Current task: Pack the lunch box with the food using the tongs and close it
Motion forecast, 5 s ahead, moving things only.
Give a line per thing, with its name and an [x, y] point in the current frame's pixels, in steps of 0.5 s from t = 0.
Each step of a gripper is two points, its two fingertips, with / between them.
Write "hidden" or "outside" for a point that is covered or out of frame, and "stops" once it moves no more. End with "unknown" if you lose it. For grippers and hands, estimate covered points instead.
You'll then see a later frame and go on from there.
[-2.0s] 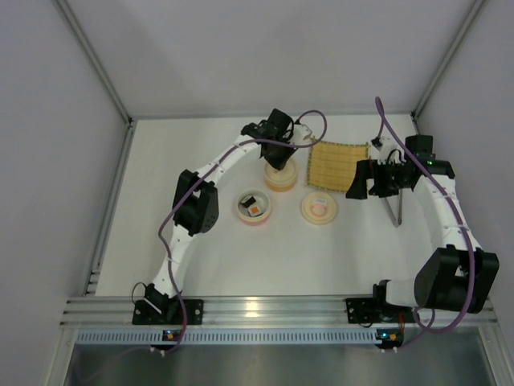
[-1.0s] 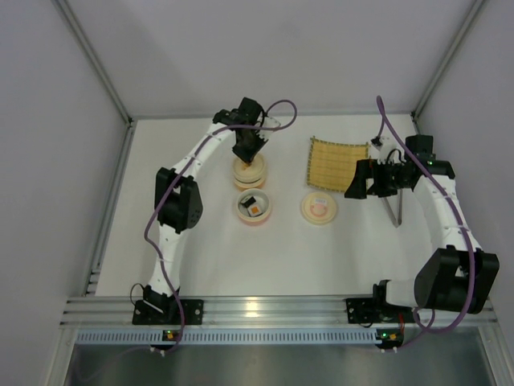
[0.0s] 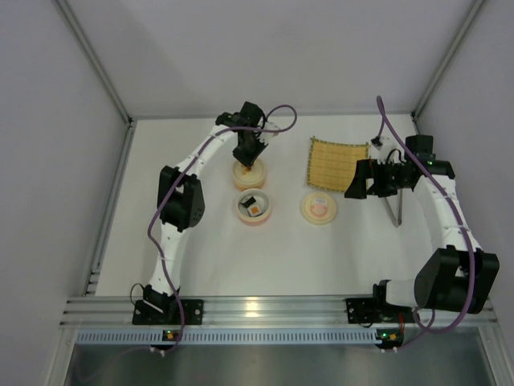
cream lid with orange tab: [249, 170] [249, 170] [247, 171] [245, 171] [241, 171] stops
round orange container: [250, 175] [250, 175] [248, 175] [246, 175] [241, 176] stops
robot's left gripper: [249, 168]/[249, 168] [248, 168]/[249, 169] [244, 168]/[249, 171] [244, 168]/[245, 169] [239, 169]/[240, 170] [232, 158]/[237, 176] [214, 143]/[235, 156] [209, 166]/[235, 162] [211, 175]/[232, 178] [216, 175]/[234, 180] [225, 167]/[241, 171]
robot's right gripper: [346, 195]/[367, 192] [345, 195]/[367, 192] [345, 195]/[366, 192] [345, 195]/[366, 192] [345, 195]/[366, 192] [345, 195]/[366, 192] [345, 195]/[366, 192] [345, 195]/[366, 192] [341, 203]/[356, 196] [325, 209]/[334, 197] [324, 203]/[332, 195]

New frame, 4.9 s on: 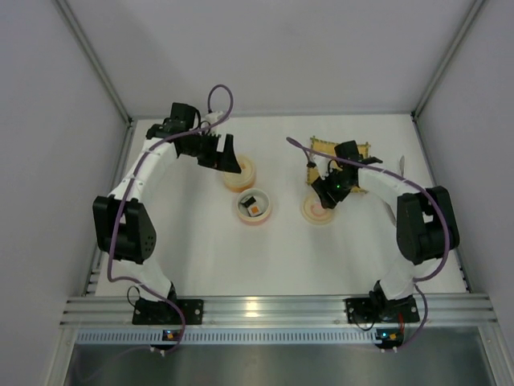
cream lid with pink tab: [319, 207] [319, 207] [319, 207] [309, 225] [300, 240] stops
robot's left gripper: [224, 167]/[241, 171] [222, 166]/[239, 170] [222, 168]/[239, 172] [225, 191]/[236, 205] [262, 216]/[263, 234] [281, 242]/[280, 250] [296, 244]/[295, 252] [299, 248]/[298, 256] [300, 246]/[299, 254] [298, 245]/[296, 252] [298, 231]/[298, 238]
robot's right gripper: [324, 206]/[332, 197] [325, 200]/[334, 193] [322, 199]/[327, 194] [315, 210]/[318, 207] [310, 229]/[311, 228] [306, 226]/[313, 220] [303, 231]/[308, 226] [303, 234]/[308, 230] [302, 234]/[306, 230] stops

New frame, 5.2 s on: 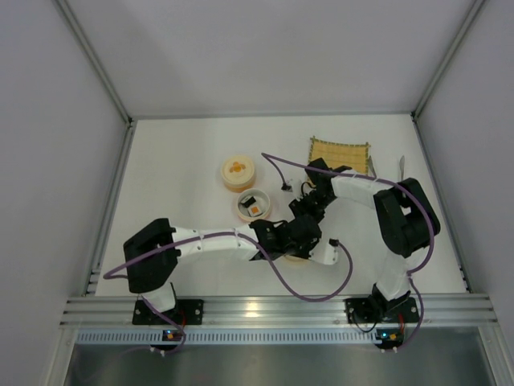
cream lid with pink tab: [298, 244] hidden [296, 247] [295, 248] [292, 252] [290, 241] [271, 197] [253, 190] [249, 198] [251, 201] [253, 202]
robot's left gripper: [301, 234]/[299, 244] [299, 243]/[295, 257] [298, 240]/[294, 253] [300, 244]/[298, 253] [297, 250]/[297, 251] [296, 250]/[296, 251] [269, 180]/[270, 181] [249, 181]/[250, 181] [249, 192]/[250, 192] [251, 193]/[252, 193] [253, 194]/[254, 194]
robot's right gripper: [299, 235]/[303, 231] [299, 236]/[303, 231] [298, 238]/[302, 233] [298, 238]/[302, 234] [299, 239]/[305, 232] [305, 200]/[321, 189] [322, 199]/[340, 190] [325, 204]/[343, 197] [327, 209]/[345, 204] stops

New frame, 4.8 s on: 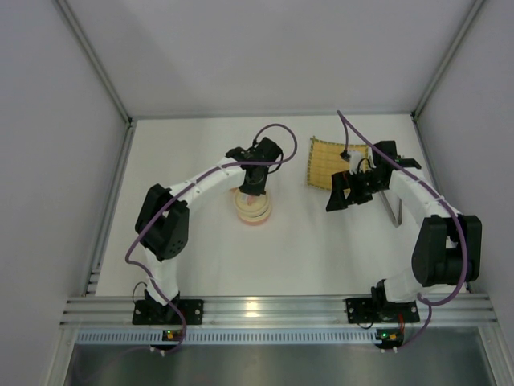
cream lid with pink tab: [252, 202] [254, 203] [254, 205] [254, 205] [254, 205] [253, 205] [253, 206] [256, 213] [258, 215] [259, 215] [249, 218]
round pink container: [254, 207] [254, 207] [254, 207] [254, 207] [254, 207] [253, 207] [253, 208] [256, 216] [258, 218] [259, 219] [249, 221]
robot's left gripper: [252, 193]/[253, 194] [253, 194]/[254, 194] [254, 197]/[255, 197] [254, 196]/[255, 197] [254, 196]/[255, 197] [253, 197]/[254, 197] [253, 198]/[254, 198] [259, 208]/[260, 209] [264, 211]/[264, 212] [263, 211]/[264, 218] [251, 213]/[253, 218]

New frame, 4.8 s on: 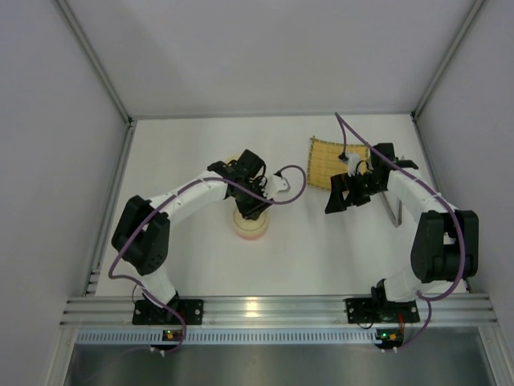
cream lid with pink tab: [251, 219] [245, 217] [241, 216] [241, 216] [240, 215] [240, 215] [241, 215] [239, 217] [239, 221] stops
round pink container: [251, 222] [245, 220] [241, 220] [241, 220] [240, 218] [240, 218] [241, 218] [239, 220] [239, 224] stops
robot's left gripper: [254, 212]/[256, 219] [246, 210]/[250, 219] [243, 206]/[247, 215] [241, 207]/[244, 213] [240, 210]/[241, 211] [240, 211]/[241, 211] [241, 210]/[241, 210] [233, 210]/[240, 218] [237, 222]/[243, 231] [241, 213]/[244, 219] [241, 215]/[241, 215]

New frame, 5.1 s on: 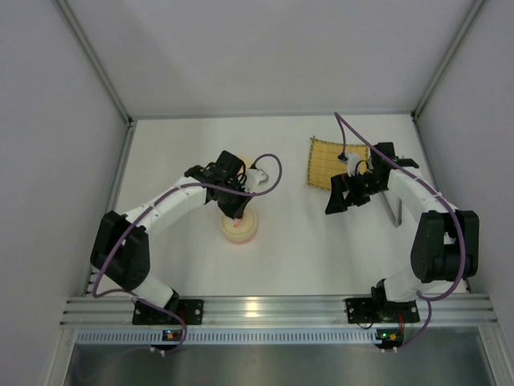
cream lid with orange tab: [239, 170] [239, 170] [239, 170] [238, 170] [237, 170] [237, 170] [237, 170] [237, 170] [265, 184] [277, 201] [276, 223]
round orange container: [239, 175] [239, 175] [239, 175] [238, 175] [237, 175] [237, 175] [237, 175] [237, 175] [265, 188] [277, 206] [276, 227]
robot's left gripper: [241, 217]/[241, 217] [244, 223]/[244, 223] [242, 147]/[242, 147] [240, 159]/[240, 159] [241, 172]/[241, 172] [236, 171]/[241, 173] [224, 145]/[233, 147] [228, 157]/[234, 159] [248, 165]/[250, 166] [267, 195]/[268, 196] [266, 209]/[268, 210]

